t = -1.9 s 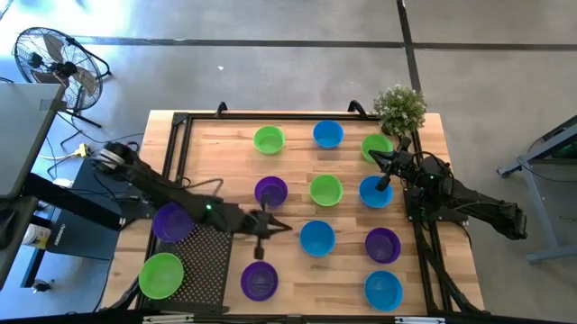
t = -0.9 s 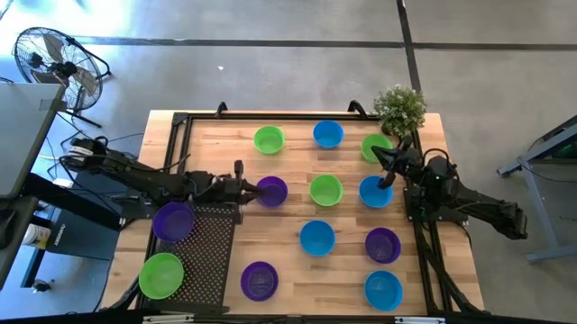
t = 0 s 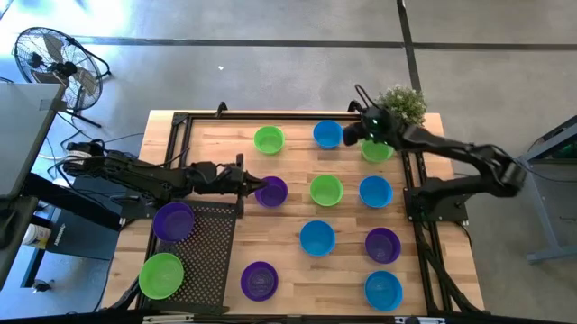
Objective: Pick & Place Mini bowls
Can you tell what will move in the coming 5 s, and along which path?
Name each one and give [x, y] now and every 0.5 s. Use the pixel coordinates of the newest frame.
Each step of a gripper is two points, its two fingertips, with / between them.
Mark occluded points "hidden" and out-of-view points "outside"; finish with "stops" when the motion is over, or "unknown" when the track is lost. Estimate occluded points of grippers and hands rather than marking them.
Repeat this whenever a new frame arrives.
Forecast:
blue mini bowl: [328, 134] [328, 134] [325, 135] [324, 140] [317, 141] [302, 149] [289, 160] [285, 166] [282, 169] [272, 168] [264, 171]
robot's left gripper: [269, 184]/[269, 184] [269, 187]/[269, 187] [269, 187]/[269, 187] [269, 188]/[269, 188] [268, 192]/[268, 192] [270, 179]/[270, 183] [275, 175]/[274, 184] [279, 173]/[277, 181] [274, 179]/[274, 181] [270, 182]/[270, 182] [264, 188]/[264, 188]
robot's right gripper: [350, 126]/[353, 125] [342, 131]/[348, 130] [336, 136]/[340, 135] [336, 137]/[337, 137] [330, 135]/[330, 135] [312, 134]/[312, 134] [299, 148]/[299, 148] [295, 152]/[295, 152] [290, 155]/[290, 155] [289, 152]/[292, 147] [312, 161]/[312, 160]

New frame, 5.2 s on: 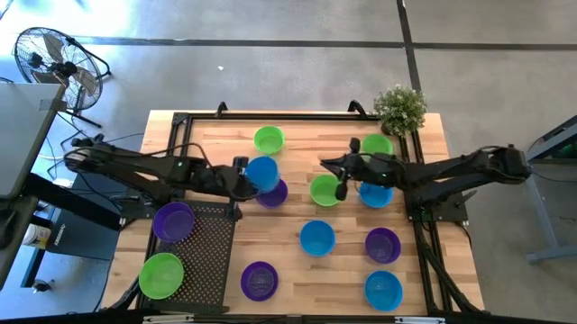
blue mini bowl: [262, 175] [253, 193] [243, 209] [239, 215] [239, 218] [222, 227] [213, 238] [210, 245] stops
robot's left gripper: [260, 194]/[260, 194] [250, 214]/[250, 214] [235, 228]/[235, 228] [234, 234]/[234, 234] [232, 238]/[232, 238] [214, 248]/[214, 248] [208, 259]/[208, 259] [205, 269]/[205, 269] [206, 267]/[205, 270] [206, 261]/[203, 269] [216, 247]/[214, 254]

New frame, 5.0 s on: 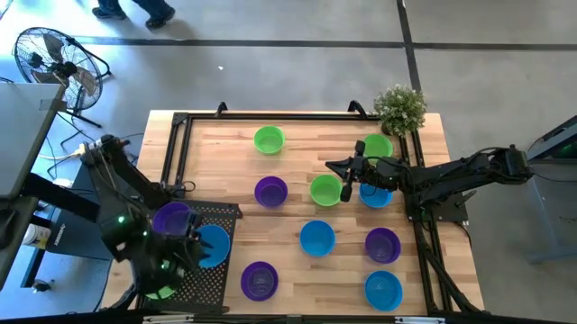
robot's left gripper: [216, 247]/[214, 254] [261, 233]/[261, 233] [267, 194]/[267, 194] [258, 181]/[258, 181] [258, 184]/[258, 184] [256, 184]/[256, 184] [255, 187]/[255, 187] [255, 196]/[255, 196] stops
robot's right gripper: [325, 164]/[326, 164] [325, 164]/[326, 164] [325, 164]/[326, 164] [325, 165]/[326, 164] [326, 161]/[326, 160] [331, 169]/[331, 169] [330, 184]/[333, 178] [331, 207]/[332, 196] [333, 204]/[334, 196] [327, 200]/[327, 198] [334, 182]/[339, 176]

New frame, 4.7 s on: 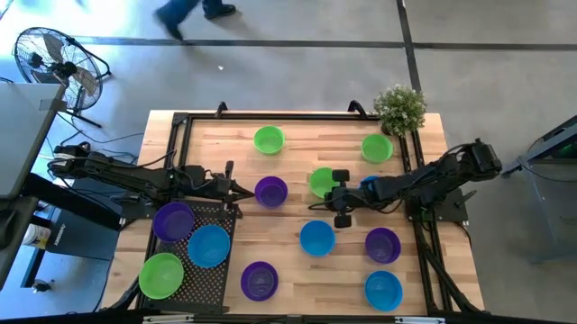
green mini bowl: [325, 183] [325, 183] [325, 183] [328, 185] [320, 177] [308, 168] [295, 164] [286, 166] [280, 173] [276, 174] [271, 173]
robot's left gripper: [254, 196]/[254, 196] [254, 196]/[254, 196] [254, 196]/[254, 196] [254, 196]/[254, 196] [254, 196]/[254, 196] [256, 192]/[256, 192] [269, 189]/[268, 198] [273, 181]/[272, 190] [273, 180]/[271, 188] [270, 180]/[268, 188] [268, 180]/[267, 186]
robot's right gripper: [325, 199]/[325, 197] [338, 180]/[345, 175] [337, 181]/[341, 179] [340, 177]/[340, 176] [332, 167]/[332, 167] [321, 155]/[321, 155] [306, 152]/[306, 152] [295, 153]/[295, 153] [291, 161]/[291, 161] [287, 162]/[287, 162] [285, 162]/[285, 162]

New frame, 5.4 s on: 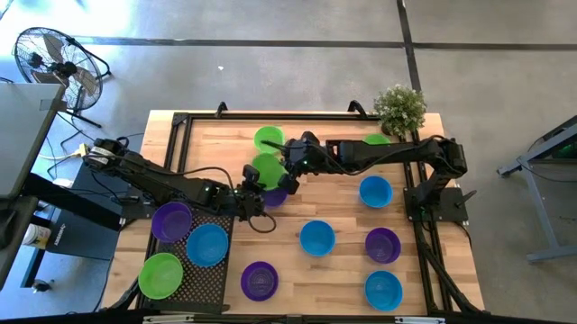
green mini bowl: [267, 171] [266, 173] [270, 168] [261, 181] [247, 195] [214, 214] [183, 252] [166, 264] [165, 266] stops
robot's left gripper: [266, 184]/[266, 185] [266, 188]/[265, 188] [271, 184]/[271, 184] [269, 187]/[269, 187] [240, 215]/[240, 215] [206, 236]/[206, 236] [177, 275]/[177, 275] [162, 287]/[162, 287] [161, 290]/[161, 290] [164, 287]/[163, 291] [170, 282]/[167, 293]
robot's right gripper: [281, 164]/[282, 163] [292, 160]/[297, 151] [293, 160]/[296, 154] [303, 161]/[304, 157] [306, 170]/[306, 169] [318, 170]/[318, 170] stops

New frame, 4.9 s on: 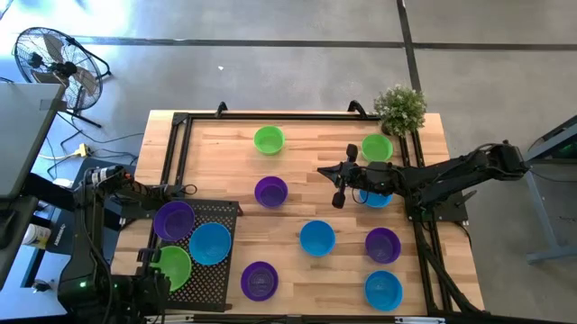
blue mini bowl: [317, 238] [317, 238] [317, 238] [317, 238] [317, 238] [317, 238] [317, 238] [316, 238] [312, 234] [302, 225] [292, 216]
robot's left gripper: [166, 283]/[164, 294] [208, 271]/[207, 272] [252, 228]/[252, 228] [249, 178]/[249, 178] [249, 173]/[249, 173] [249, 176]/[249, 176] [249, 176]/[249, 176] [249, 178]/[249, 178] [249, 184]/[249, 184] [247, 196]/[247, 196] [253, 211]/[252, 214]
robot's right gripper: [318, 170]/[318, 170] [317, 170]/[317, 170] [318, 170]/[318, 170] [330, 177]/[331, 176] [333, 228]/[334, 219] [328, 231]/[332, 224] [336, 245]/[336, 234] [330, 252]/[329, 244] [326, 248]/[325, 244] [319, 245]/[319, 245] [300, 230]/[300, 230]

